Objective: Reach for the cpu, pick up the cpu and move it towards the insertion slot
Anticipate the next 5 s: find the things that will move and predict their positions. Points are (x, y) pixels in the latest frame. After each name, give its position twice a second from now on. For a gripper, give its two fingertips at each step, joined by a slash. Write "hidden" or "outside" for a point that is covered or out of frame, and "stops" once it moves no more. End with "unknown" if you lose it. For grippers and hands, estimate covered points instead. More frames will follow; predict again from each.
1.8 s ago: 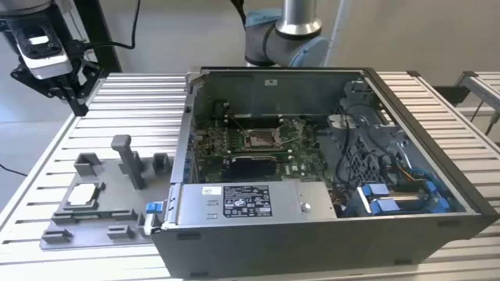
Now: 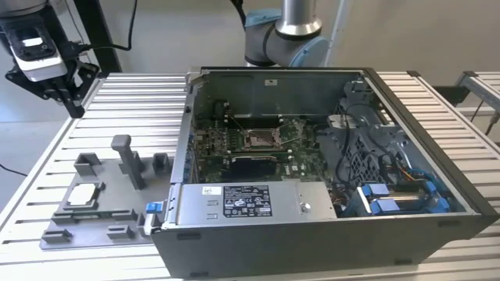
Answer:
gripper: (77, 110)/(77, 110) (71, 114)/(71, 114) (64, 118)/(64, 118) (60, 121)/(60, 121) (56, 121)/(56, 121) (55, 121)/(55, 121) (80, 115)/(23, 115) stops

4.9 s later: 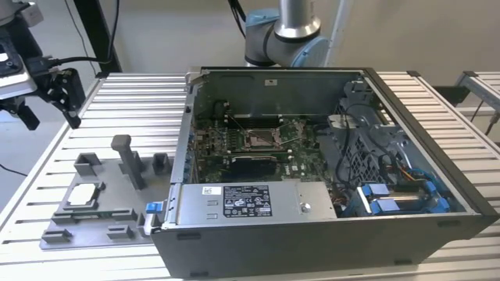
gripper: (79, 118)/(23, 118) (79, 120)/(23, 120) (80, 123)/(24, 123) (80, 126)/(25, 126) (81, 129)/(27, 129) (82, 132)/(28, 133) (83, 136)/(30, 136) (84, 139)/(31, 140) (85, 143)/(33, 144) (86, 146)/(35, 147) (87, 149)/(36, 150)

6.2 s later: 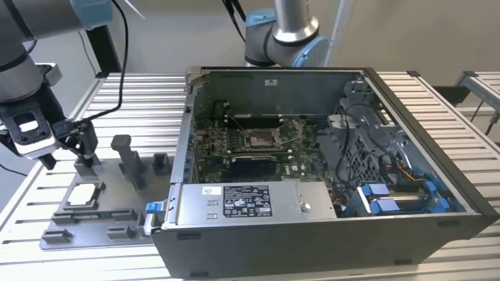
gripper: (89, 157)/(39, 159) (89, 162)/(40, 163) (90, 166)/(41, 167) (91, 169)/(43, 170) (93, 172)/(45, 174) (94, 175)/(46, 177) (95, 179)/(47, 180) (95, 182)/(47, 184) (96, 184)/(48, 186) stops

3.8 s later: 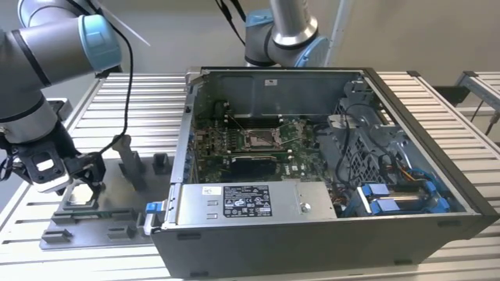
square silver CPU: (82, 194) (82, 194) (82, 194) (82, 194) (82, 194) (82, 194) (82, 194) (82, 194) (82, 194) (80, 192) (74, 185)
gripper: (95, 184)/(48, 185) (96, 185)/(49, 187) (97, 187)/(50, 188) (97, 188)/(51, 189) (98, 188)/(51, 190) (97, 188)/(51, 189) (97, 188)/(51, 189) (97, 188)/(51, 189) (77, 192)/(77, 192) (75, 190)/(75, 190) (71, 184)/(71, 184)

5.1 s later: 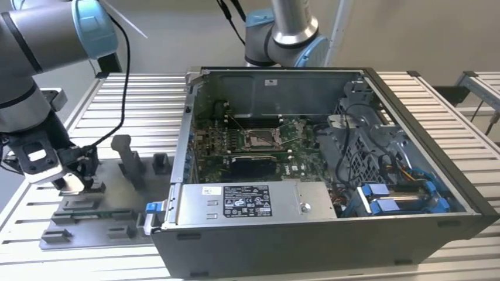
square silver CPU: (73, 183) (66, 175) (60, 168) (55, 161) (49, 154) (43, 146) (37, 138) (31, 130) (25, 123) (20, 116) (14, 108)
gripper: (70, 183)/(70, 183) (66, 176)/(66, 176) (61, 168)/(61, 168) (56, 160)/(56, 160) (51, 153)/(51, 153) (46, 144)/(46, 144) (40, 135)/(40, 135) (36, 127)/(36, 127) (29, 116)/(29, 116) (22, 105)/(22, 105) (21, 104)/(21, 104)

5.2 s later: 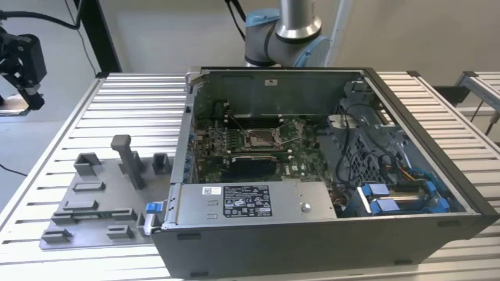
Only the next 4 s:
square silver CPU: (12, 105) (14, 105) (26, 105) (39, 105) (49, 104) (52, 103) (58, 102) (73, 101) (88, 101)
gripper: (21, 104)/(21, 104) (22, 103)/(22, 103) (34, 104)/(34, 104) (51, 104)/(51, 104) (56, 104)/(56, 104) (56, 103)/(56, 103) (65, 102)/(65, 102) (82, 102)/(82, 102) (95, 102)/(95, 102)

